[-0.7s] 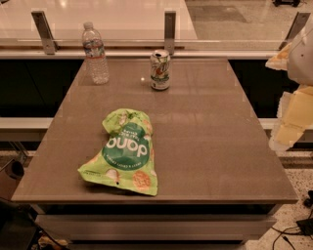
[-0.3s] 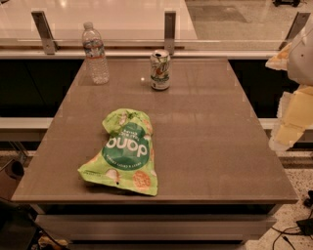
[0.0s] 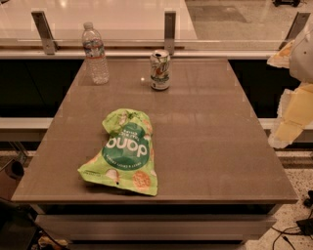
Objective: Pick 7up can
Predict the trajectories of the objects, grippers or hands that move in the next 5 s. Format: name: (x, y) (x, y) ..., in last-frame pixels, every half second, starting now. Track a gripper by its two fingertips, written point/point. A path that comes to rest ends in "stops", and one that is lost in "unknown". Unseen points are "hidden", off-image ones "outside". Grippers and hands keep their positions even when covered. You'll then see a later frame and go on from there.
robot gripper: (272, 145)/(268, 62) (258, 130)/(267, 57) (243, 119)/(259, 53) (226, 109)/(249, 50) (209, 99)/(238, 47) (195, 96)/(225, 48) (181, 93)/(212, 49) (169, 89)/(200, 50) (160, 83)/(189, 50) (152, 78)/(180, 49) (150, 76)/(177, 50)

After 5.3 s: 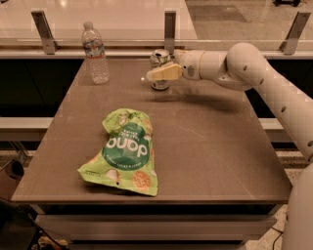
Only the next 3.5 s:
7up can: (160, 70) (160, 70) (159, 70) (158, 69) (156, 69) (158, 60) (159, 49) (161, 38)
robot gripper: (148, 76)/(175, 52) (147, 72)/(166, 55) (147, 69)/(159, 57) (147, 68)/(156, 58) (145, 67)/(154, 58) (146, 59)/(156, 48) (147, 48)/(157, 37) (148, 38)/(160, 26)

